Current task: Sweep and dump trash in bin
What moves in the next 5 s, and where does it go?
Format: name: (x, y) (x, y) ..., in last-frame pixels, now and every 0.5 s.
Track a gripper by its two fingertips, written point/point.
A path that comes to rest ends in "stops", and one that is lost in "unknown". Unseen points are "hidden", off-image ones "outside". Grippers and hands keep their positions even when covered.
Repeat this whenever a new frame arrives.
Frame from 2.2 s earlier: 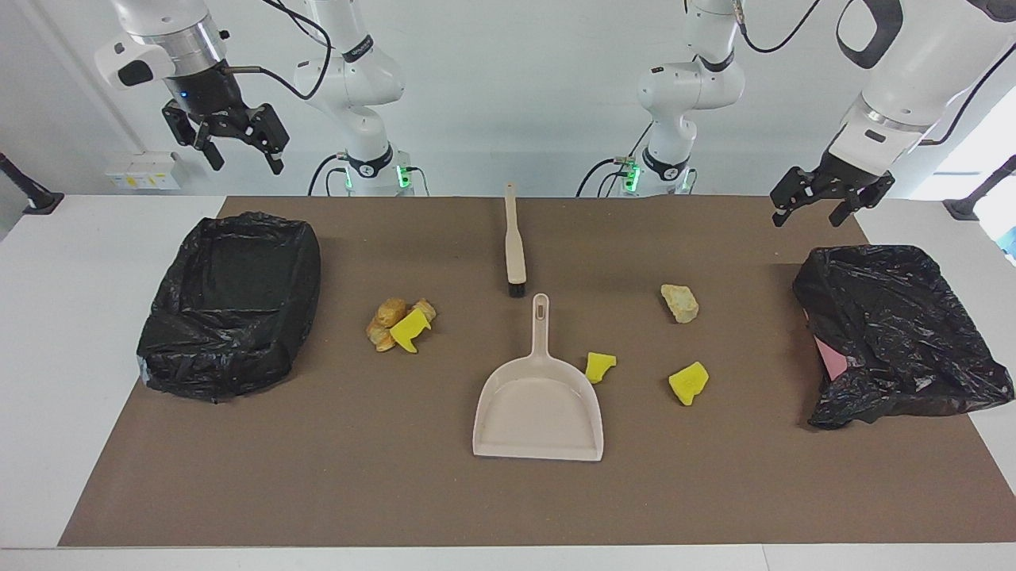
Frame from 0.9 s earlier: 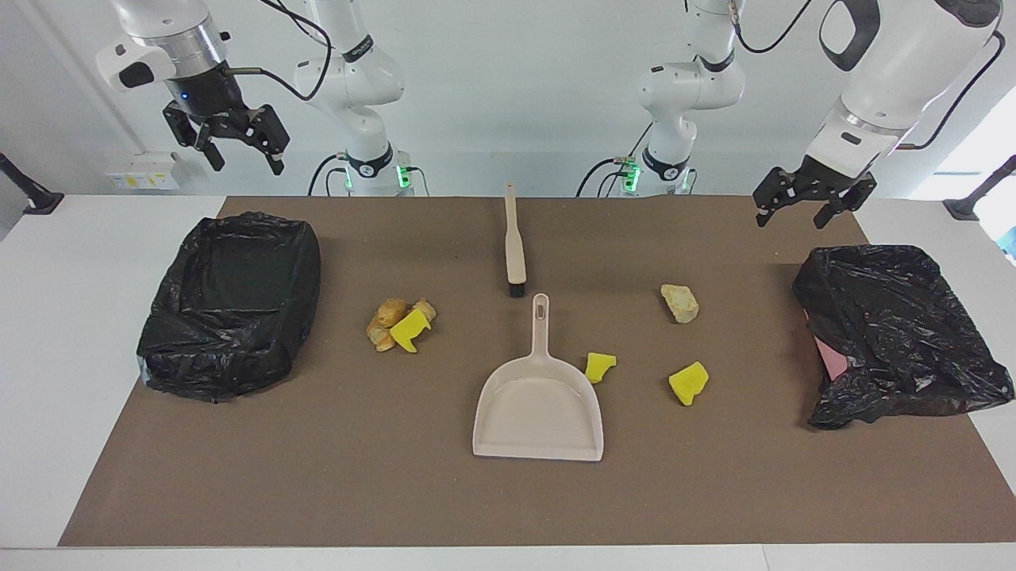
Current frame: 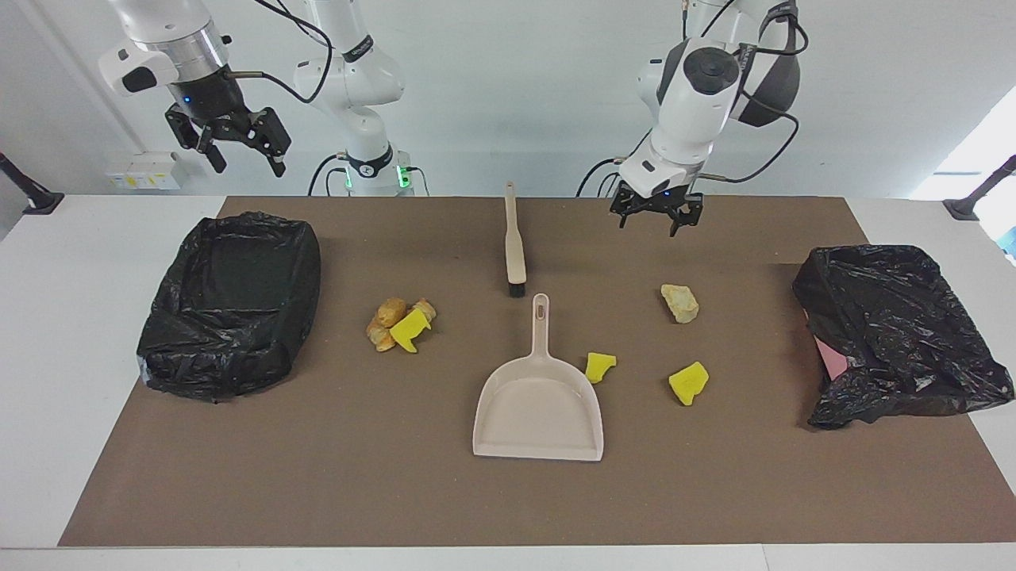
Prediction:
beige hand brush: (514, 243) (514, 243) (514, 243) (514, 243) (514, 243) (534, 237) (583, 253) (673, 295) (704, 291) (703, 287) (679, 302)
pale bread chunk: (679, 301) (679, 301) (679, 301) (679, 301) (679, 301) (679, 301) (679, 301) (679, 301) (681, 301) (678, 303) (655, 308)
robot's left gripper: (625, 225)/(671, 233) (548, 220)/(589, 227) (500, 205)/(538, 210) (496, 218)/(533, 221) (504, 223)/(522, 225) (526, 214)/(536, 214) (570, 228)/(581, 226) (658, 263)/(670, 262) (694, 262)/(706, 259) (683, 263)/(694, 259) (675, 281)/(687, 279)
robot's right gripper: (224, 169)/(279, 173) (223, 170)/(279, 172) (219, 170)/(275, 173) (220, 171)/(276, 173) (222, 173)/(277, 174) (224, 175)/(279, 176) (296, 216)/(350, 221) (391, 275)/(440, 285) (494, 318)/(540, 325) (510, 330)/(554, 334) (518, 333)/(551, 334)

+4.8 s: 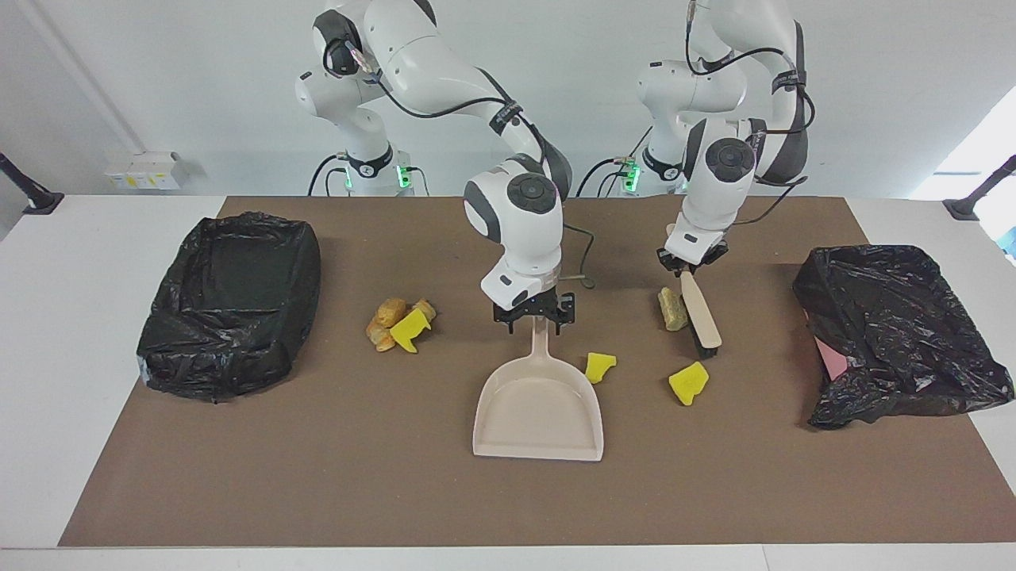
beige hand brush: (695, 301) (652, 304) (636, 313) (666, 332) (707, 355) (671, 352) (596, 317) (594, 308) (608, 300) (607, 294) (594, 295)
beige dustpan: (538, 397) (549, 402) (537, 402) (511, 350) (511, 318) (528, 319) (533, 323) stops
small yellow sponge piece: (599, 366) (599, 366) (599, 366) (599, 366) (599, 366) (599, 366) (540, 353) (538, 355) (538, 357) (534, 359) (530, 362)
yellow sponge piece: (687, 382) (681, 384) (678, 385) (677, 385) (676, 385) (648, 376) (572, 334) (558, 335) (552, 337) (548, 340) (544, 343)
pale bread chunk: (671, 308) (628, 308) (602, 309) (602, 309) (602, 309) (602, 309) (586, 300) (573, 302) (570, 304) (567, 308) (550, 312)
robot's left gripper: (678, 275)/(689, 273) (647, 281)/(658, 281) (623, 282)/(634, 282) (661, 293)/(673, 294) (702, 319)/(715, 322) (675, 321)/(687, 325) (608, 290)/(618, 296) (577, 275)/(587, 280) (615, 265)/(626, 269) (616, 268)/(626, 270) (575, 259)/(586, 261)
robot's right gripper: (514, 331)/(556, 332) (529, 334)/(544, 334) (487, 349)/(500, 341) (441, 306)/(449, 294) (448, 300)/(452, 287) (468, 299)/(473, 287) stops

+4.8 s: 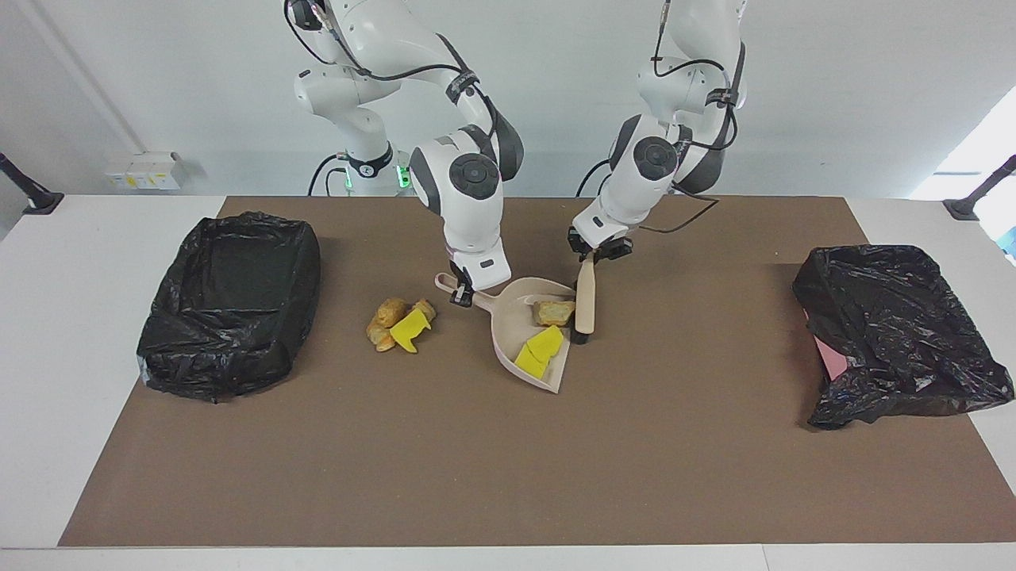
beige hand brush: (586, 290) (608, 304) (615, 305) (571, 273) (549, 253) (540, 244) stops
beige dustpan: (527, 328) (527, 328) (475, 330) (349, 289) (253, 259) (209, 237) (199, 229) (173, 222) (163, 211) (169, 205) (206, 189)
small yellow sponge piece: (530, 362) (530, 362) (463, 367) (331, 327) (239, 295) (212, 273) (220, 266) (206, 258) (199, 249) (221, 256) (225, 266)
yellow sponge piece: (544, 343) (544, 344) (488, 347) (364, 303) (270, 275) (240, 258) (254, 262) (245, 270) (236, 274) stops
pale bread chunk: (552, 312) (547, 312) (499, 312) (384, 270) (286, 245) (252, 233) (267, 241) (266, 250) stops
robot's left gripper: (584, 261)/(595, 263) (593, 271)/(604, 272) (610, 276)/(620, 276) (559, 247)/(570, 247) (530, 227)/(540, 227) (524, 230)/(554, 228) (572, 266)/(611, 260) (657, 278)/(704, 279) (739, 273)/(790, 274) (779, 238)/(832, 237) (787, 219)/(840, 217)
robot's right gripper: (467, 304)/(472, 292) (467, 304)/(472, 292) (409, 298)/(418, 286) (279, 247)/(292, 236) (129, 207)/(142, 195) (130, 207)/(138, 195) (122, 208)/(125, 194) (97, 199)/(98, 184) (90, 190)/(89, 174) (111, 169)/(115, 155) (131, 139)/(140, 128)

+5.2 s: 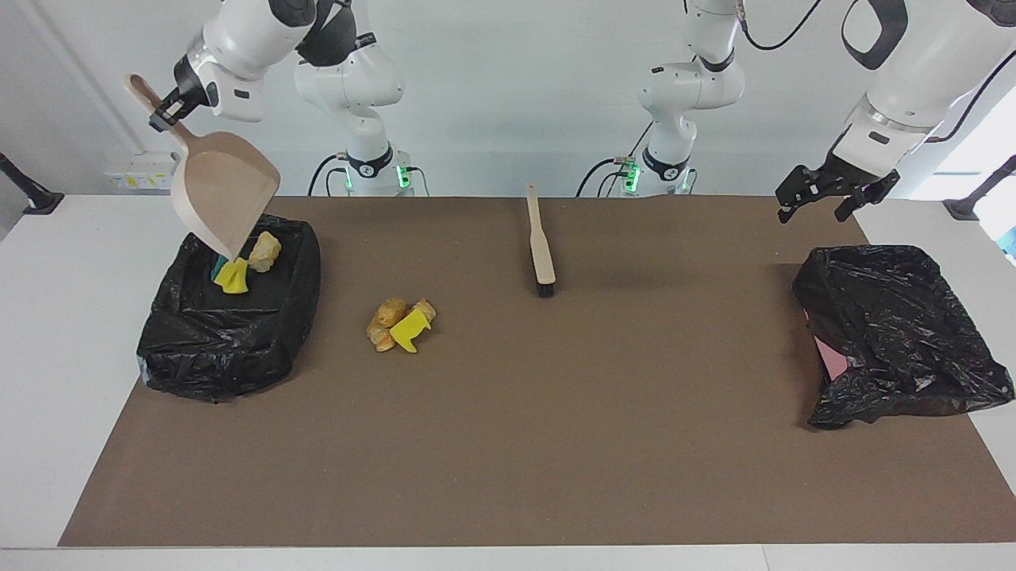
beige dustpan: (219, 184) (322, 205) (406, 260) (498, 337) (562, 385) (565, 392) (565, 393) (565, 393) (565, 393) (565, 392) (599, 399)
robot's left gripper: (786, 218)/(839, 216) (783, 218)/(836, 216) (775, 219)/(829, 219) (742, 230)/(797, 233) (720, 259)/(775, 264) (692, 292)/(744, 298) (656, 328)/(705, 334) (605, 337)/(652, 339) (536, 326)/(581, 324) (544, 335)/(572, 334) (579, 337)/(594, 337)
robot's right gripper: (156, 126)/(166, 116) (273, 137)/(287, 131) (362, 187)/(379, 184) (484, 270)/(500, 269) (552, 320)/(568, 319) (542, 331)/(564, 330) (518, 285)/(563, 283) (515, 219)/(555, 215) (515, 217)/(551, 211) (518, 215)/(545, 211) (523, 218)/(533, 217)

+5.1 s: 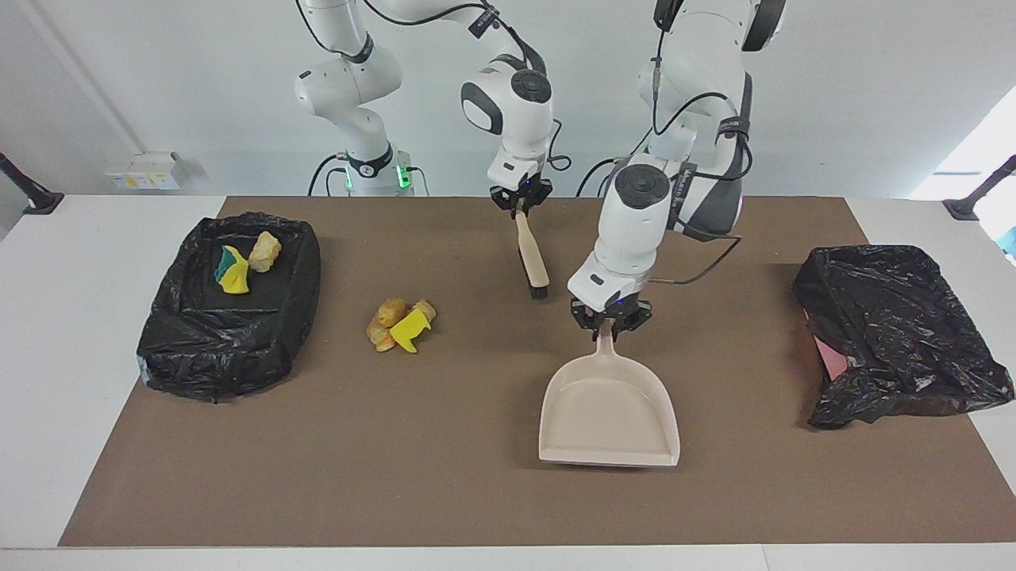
beige hand brush: (529, 246) (456, 251) (367, 286) (346, 308) (393, 301) (434, 289) (474, 274) (457, 242) (469, 221) (465, 246) (466, 277)
beige dustpan: (608, 401) (622, 393) (610, 374) (582, 339) (545, 311) (534, 310) (531, 313) (554, 328) (585, 338) (592, 335) (572, 325)
notched yellow sponge piece: (410, 330) (410, 330) (410, 330) (410, 330) (439, 329) (480, 331) (522, 334) (560, 350) (593, 363) (598, 360) (578, 347)
brown potato: (391, 312) (391, 312) (391, 312) (391, 312) (417, 307) (460, 298) (508, 290) (546, 300) (580, 311) (585, 307) (566, 298)
small croissant: (381, 335) (381, 335) (381, 335) (381, 335) (412, 329) (455, 319) (501, 312) (535, 322) (568, 331) (576, 329) (558, 320)
small bread piece: (422, 312) (422, 312) (422, 312) (422, 312) (439, 304) (459, 296) (477, 292) (501, 301) (501, 310) stops
robot's left gripper: (595, 338)/(611, 338) (630, 326)/(646, 330) (662, 320)/(674, 331) (641, 314)/(647, 326) (592, 286)/(595, 298) (586, 284)/(589, 295) (582, 291)/(585, 302) (603, 310)/(606, 322) (649, 325)/(653, 337) (655, 324)/(659, 336) (628, 305)/(632, 316)
robot's right gripper: (515, 217)/(525, 215) (448, 212)/(459, 212) (346, 247)/(358, 248) (343, 265)/(355, 265) (382, 262)/(393, 262) (433, 254)/(443, 252) (476, 239)/(486, 237) (436, 202)/(448, 201) (465, 181)/(476, 181) (455, 211)/(466, 211) (454, 242)/(464, 241)

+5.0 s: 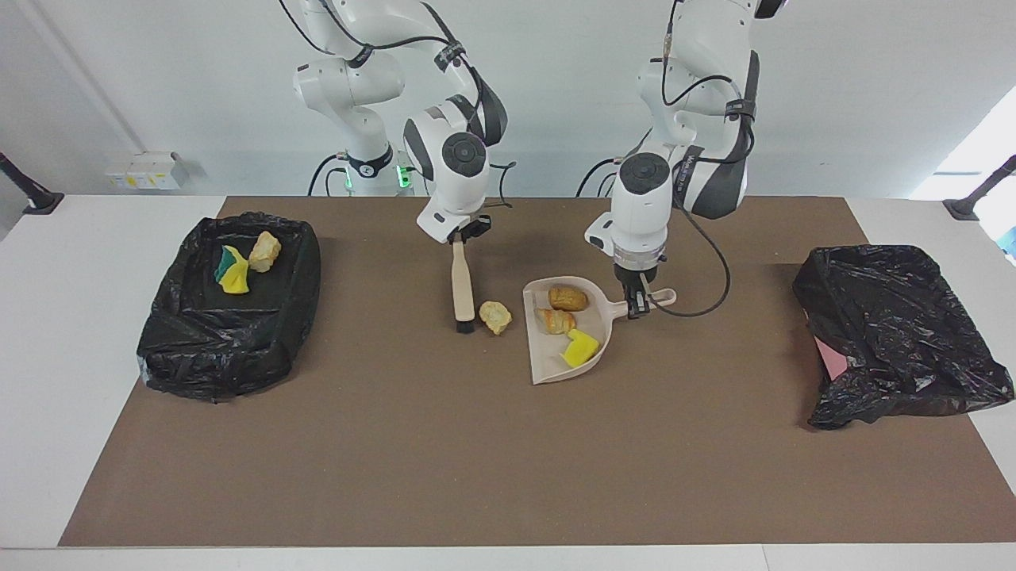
beige hand brush: (462, 278) (513, 268) (502, 260) (485, 246) (505, 238) stops
beige dustpan: (573, 325) (565, 320) (570, 324) (598, 330) (657, 329) (747, 312) (828, 291) (890, 281) (945, 284) (964, 288) (978, 276)
notched yellow sponge piece: (579, 347) (568, 343) (574, 350) (605, 359) (664, 364) (754, 345) (839, 322) (903, 310) (958, 314) (952, 326) (978, 316)
brown potato: (567, 298) (556, 292) (562, 294) (591, 299) (651, 299) (739, 282) (818, 260) (874, 249) (914, 254) (870, 287) (876, 289)
small croissant: (557, 320) (562, 317) (572, 320) (599, 326) (659, 328) (748, 310) (827, 288) (888, 277) (936, 282) (896, 313) (891, 332)
small bread piece: (495, 317) (535, 314) (537, 315) (571, 319) (629, 320) (713, 301) (793, 280) (850, 272) (896, 282) (857, 313) (856, 314)
robot's left gripper: (632, 307)/(635, 319) (618, 300)/(621, 311) (625, 309)/(629, 321) (654, 319)/(658, 332) (722, 327)/(727, 341) (817, 305)/(823, 320) (909, 280)/(917, 293) (976, 263)/(986, 276) outside outside outside
robot's right gripper: (452, 241)/(462, 240) (509, 233)/(519, 231) (491, 225)/(502, 223) (476, 207)/(487, 208) (503, 206)/(513, 207) (500, 212)/(510, 212) (494, 214)/(530, 213) (470, 239)/(512, 239) (421, 253)/(467, 257) (299, 250)/(352, 255) (221, 191)/(280, 195)

